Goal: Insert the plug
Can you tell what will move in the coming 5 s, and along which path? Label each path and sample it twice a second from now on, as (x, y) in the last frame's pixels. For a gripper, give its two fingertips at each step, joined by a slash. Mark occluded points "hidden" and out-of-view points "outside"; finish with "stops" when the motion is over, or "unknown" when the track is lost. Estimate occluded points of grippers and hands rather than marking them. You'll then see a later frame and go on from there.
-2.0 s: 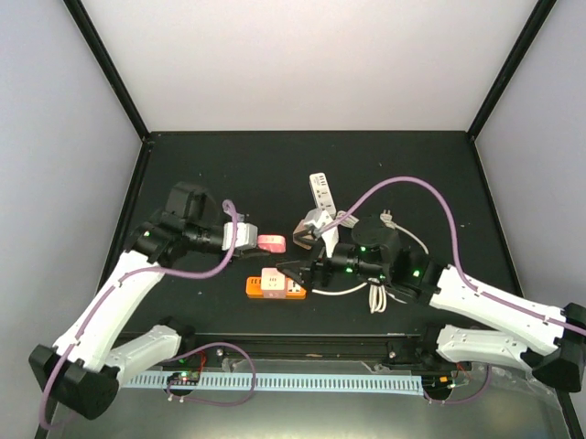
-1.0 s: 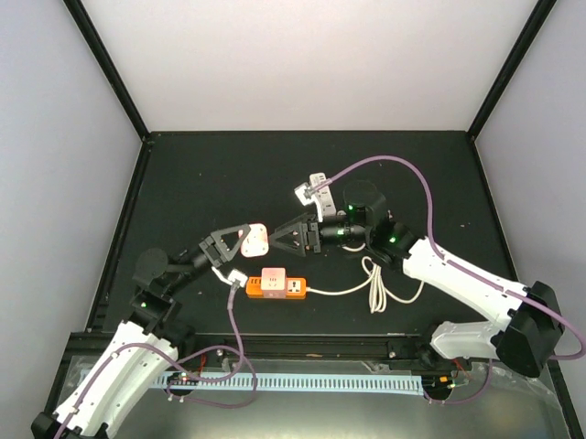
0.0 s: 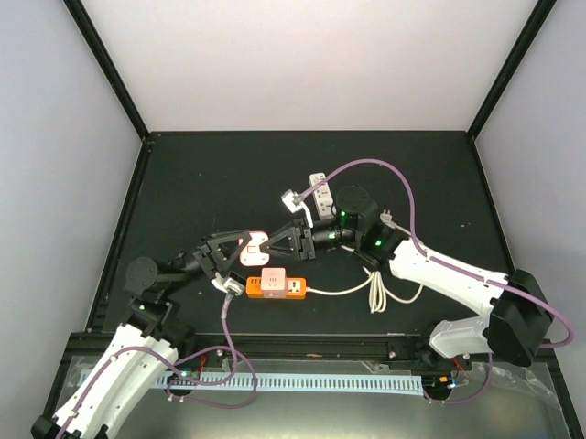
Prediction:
pink plug: (255, 249) (271, 222) (277, 224) (275, 227) (275, 229) (274, 230) (269, 230) (269, 228) (269, 229) stops
left gripper: (250, 237)/(247, 244) (229, 187)/(226, 191) (261, 248)/(252, 219) (263, 236)/(258, 221) (262, 225)/(259, 218) (259, 234)/(254, 217) (259, 236)/(253, 218) (259, 228)/(256, 218) (257, 226)/(255, 220) (256, 257)/(247, 226) (257, 241)/(249, 220)
right gripper: (260, 247)/(264, 251) (275, 224)/(278, 228) (280, 227)/(283, 230) (278, 230)/(281, 230) (277, 232)/(281, 230) (276, 233)/(280, 232) (270, 233)/(275, 231) (270, 231)/(275, 229) (270, 234)/(276, 230) stops

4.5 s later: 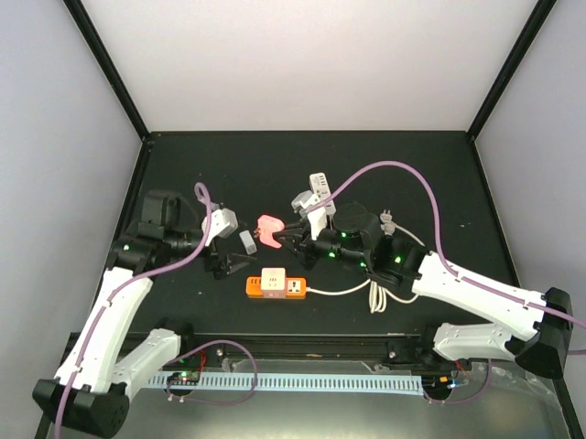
pink plug: (270, 231) (271, 233) (271, 238) (268, 247) (261, 258) (258, 262) (256, 264) (259, 257) (263, 246) (257, 249) (254, 253)
left gripper: (256, 260)/(246, 226) (257, 240)/(250, 219) (256, 245)/(250, 219) (253, 261)/(250, 230) (252, 264)/(251, 251) (250, 273)/(252, 265) (249, 270)/(251, 265) (253, 261)/(252, 254) (257, 251)/(254, 239) (249, 263)/(248, 236) (247, 262)/(247, 248)
right gripper: (272, 235)/(277, 232) (272, 236)/(277, 234) (272, 242)/(277, 239) (271, 251)/(275, 247) (264, 261)/(269, 257) (262, 265)/(266, 261) (259, 266)/(264, 263) (259, 267)/(269, 255) (263, 256)/(274, 245) (260, 258)/(268, 250) (257, 261)/(264, 253)

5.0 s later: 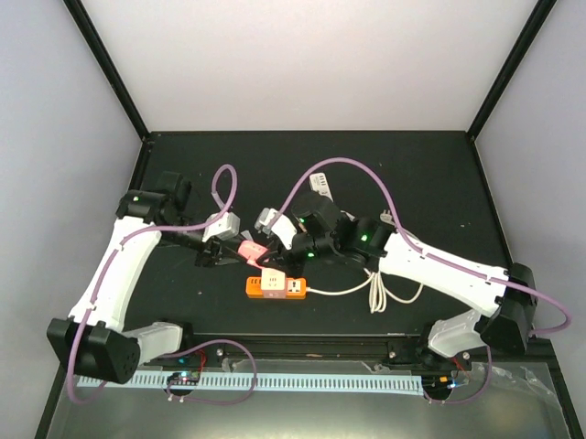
pink plug: (254, 253) (258, 248) (256, 250) (263, 250) (267, 258) (270, 263) (271, 266) (271, 268) (272, 268) (272, 268) (273, 264)
left gripper: (247, 261)/(247, 250) (250, 257)/(250, 248) (251, 259)/(250, 250) (249, 275)/(250, 240) (247, 284)/(254, 253) (251, 278)/(255, 254) (255, 273)/(258, 258) (258, 270)/(260, 260) (260, 270)/(261, 262) (262, 268)/(262, 261) (263, 263)/(263, 256)
right gripper: (256, 262)/(264, 253) (254, 262)/(269, 248) (252, 262)/(266, 250) (259, 262)/(273, 250) (266, 267)/(276, 257) (269, 272)/(279, 261) stops

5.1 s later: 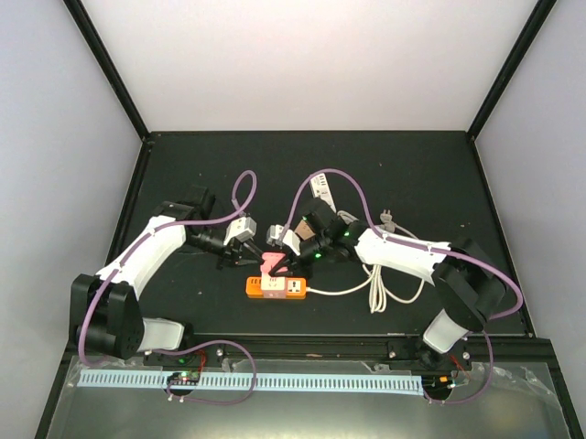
left gripper: (264, 262)/(264, 255) (261, 274)/(264, 249) (262, 290)/(260, 269) (262, 286)/(260, 267) (259, 284)/(259, 264) (256, 283)/(258, 261) (256, 280)/(257, 256) (255, 277)/(256, 252) (257, 275)/(259, 251) (257, 272)/(259, 251) (259, 275)/(260, 257)

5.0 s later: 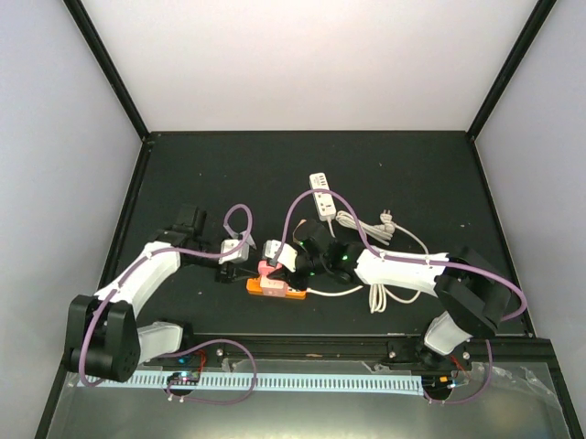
pink plug: (270, 269) (271, 268) (271, 268) (273, 268) (273, 269) (272, 268) (272, 268) (273, 268) (276, 268) (289, 267) (304, 264)
orange power strip: (277, 288) (276, 288) (276, 287) (276, 286) (277, 286) (277, 286) (277, 285) (277, 284) (280, 284) (291, 283) (305, 280)
pale pink cube socket: (273, 283) (273, 282) (274, 281) (274, 281) (274, 281) (274, 281) (273, 281) (273, 281) (277, 281) (290, 280) (306, 278)
left gripper: (259, 275)/(260, 258) (262, 273)/(262, 260) (264, 272)/(263, 262) (266, 272)/(264, 262) (266, 272)/(265, 262) (265, 272)/(264, 262) (261, 273)/(260, 257) (254, 270)/(254, 247) (246, 253)/(245, 230) (245, 252)/(243, 230) (240, 252)/(238, 230)
right gripper: (267, 277)/(278, 267) (268, 277)/(279, 267) (268, 278)/(280, 266) (271, 280)/(282, 267) (277, 277)/(284, 267) (277, 274)/(282, 266) (287, 258)/(297, 263) (306, 244)/(319, 254) (346, 261)/(347, 235) (370, 261)/(370, 232) (405, 234)/(393, 215)

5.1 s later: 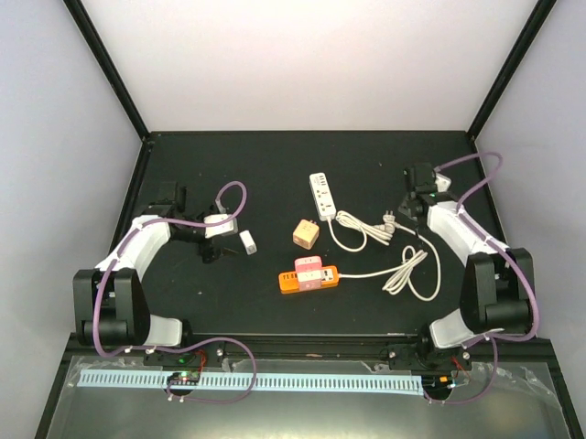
pink plug: (308, 263) (308, 263) (308, 263) (308, 263) (308, 263) hidden hidden hidden (330, 274) hidden hidden
orange power strip: (309, 280) (309, 280) (309, 280) (309, 280) (309, 280) (315, 283) (327, 288) (330, 288) (331, 287) hidden hidden
pale pink cube socket: (309, 277) (309, 277) (309, 277) (309, 277) (309, 277) (317, 281) (331, 285) hidden hidden hidden (374, 269)
white power strip: (322, 197) (322, 197) (314, 201) (290, 221) hidden (277, 230) stops
peach cube adapter: (306, 234) (306, 234) (306, 234) (296, 250) (291, 259) stops
left gripper: (239, 252)/(237, 230) (237, 255)/(235, 232) (234, 255)/(232, 231) (232, 255)/(230, 232) (228, 250)/(225, 227) (224, 245)/(220, 222) stops
right gripper: (414, 226)/(399, 210) (334, 197)/(358, 201) (306, 208)/(332, 206) (271, 226)/(291, 230) (250, 235)/(263, 248) (256, 265)/(268, 281) (270, 290)/(285, 307) (279, 302)/(295, 321) (287, 304)/(303, 323) (293, 283)/(305, 303) (298, 264)/(308, 285)

